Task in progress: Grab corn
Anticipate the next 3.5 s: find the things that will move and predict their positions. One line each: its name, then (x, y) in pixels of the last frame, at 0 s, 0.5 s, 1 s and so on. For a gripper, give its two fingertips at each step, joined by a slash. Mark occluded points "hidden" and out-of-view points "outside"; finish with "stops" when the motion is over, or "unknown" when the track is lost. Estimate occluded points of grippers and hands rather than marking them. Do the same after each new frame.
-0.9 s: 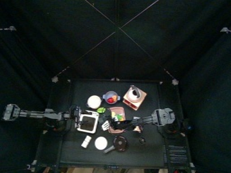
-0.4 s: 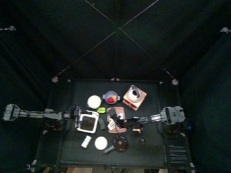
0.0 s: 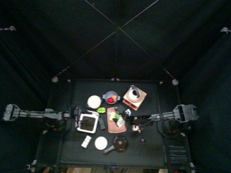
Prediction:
robot's left gripper: (92, 113)/(91, 122) (97, 114)/(96, 122) (107, 115)/(107, 124) (117, 116)/(117, 124) (122, 116)/(121, 124) stops
robot's right gripper: (111, 119)/(116, 114) (120, 115)/(124, 109) (127, 115)/(131, 109) (130, 117)/(134, 110) stops

